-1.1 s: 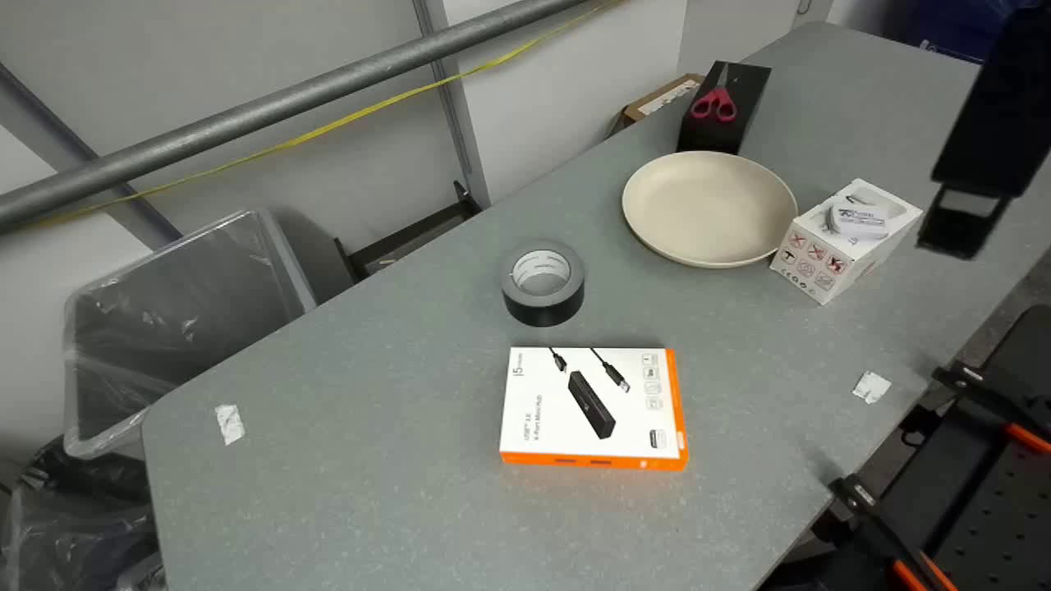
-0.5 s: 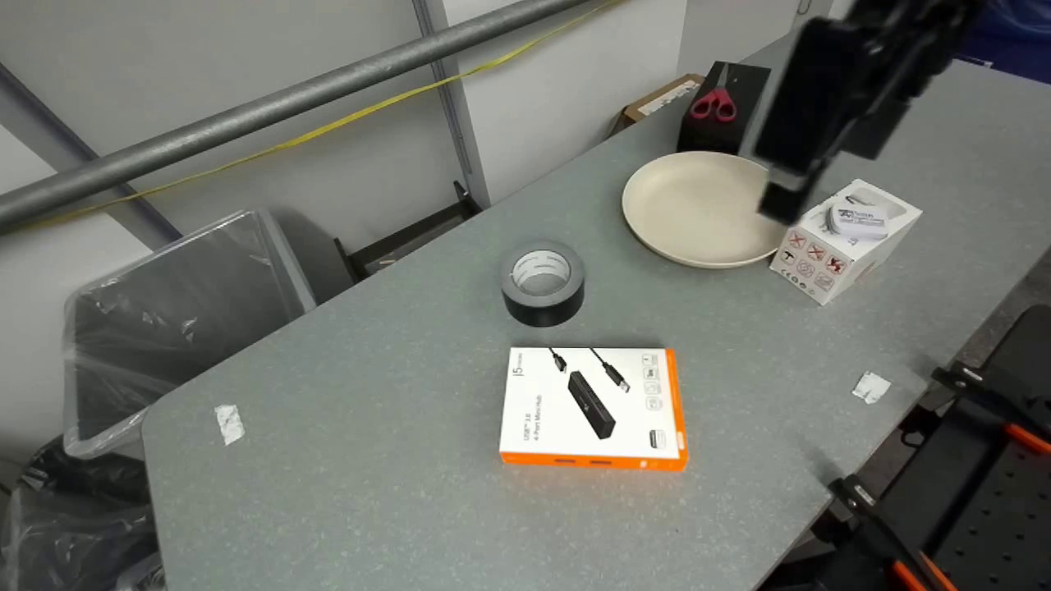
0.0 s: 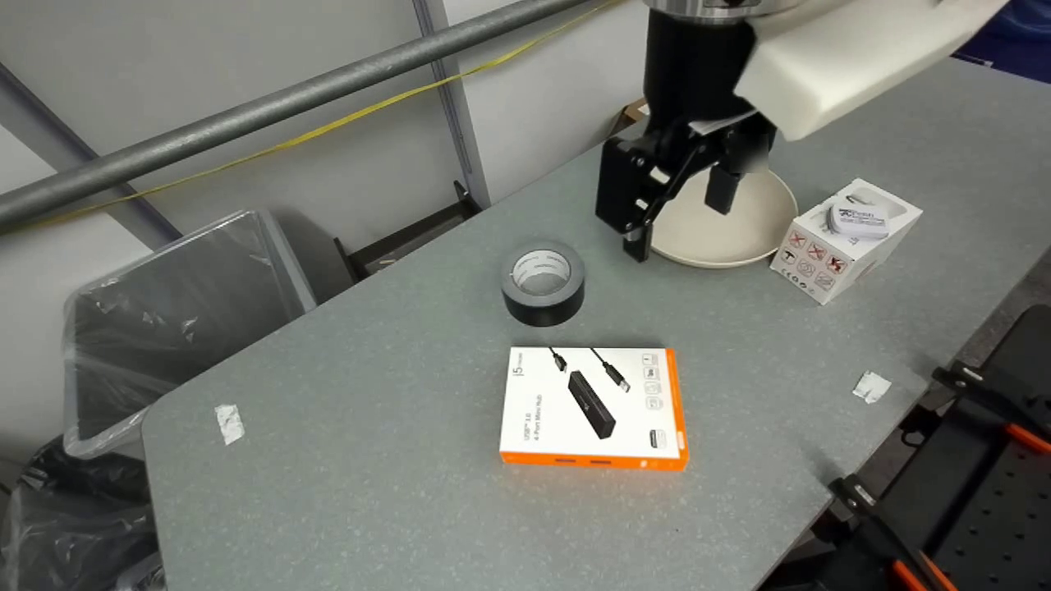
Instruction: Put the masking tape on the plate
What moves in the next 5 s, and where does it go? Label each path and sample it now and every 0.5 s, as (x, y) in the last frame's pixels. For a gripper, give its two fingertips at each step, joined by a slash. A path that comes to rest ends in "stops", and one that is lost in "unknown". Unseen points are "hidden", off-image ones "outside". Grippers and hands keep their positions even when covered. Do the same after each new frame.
black tape roll: (544, 284) (544, 284) (544, 284) (543, 284) (534, 277) (550, 254) (594, 211) (640, 172) (678, 189) (676, 199) (673, 197)
robot gripper: (637, 259)/(718, 210) (609, 252)/(690, 209) (575, 259)/(646, 225) (542, 266)/(603, 242) (550, 266)/(582, 252) (575, 246)/(593, 239) (621, 203)/(640, 198) (668, 164)/(687, 162) (703, 183)/(724, 184) (693, 192)/(722, 193) (681, 187)/(721, 189)

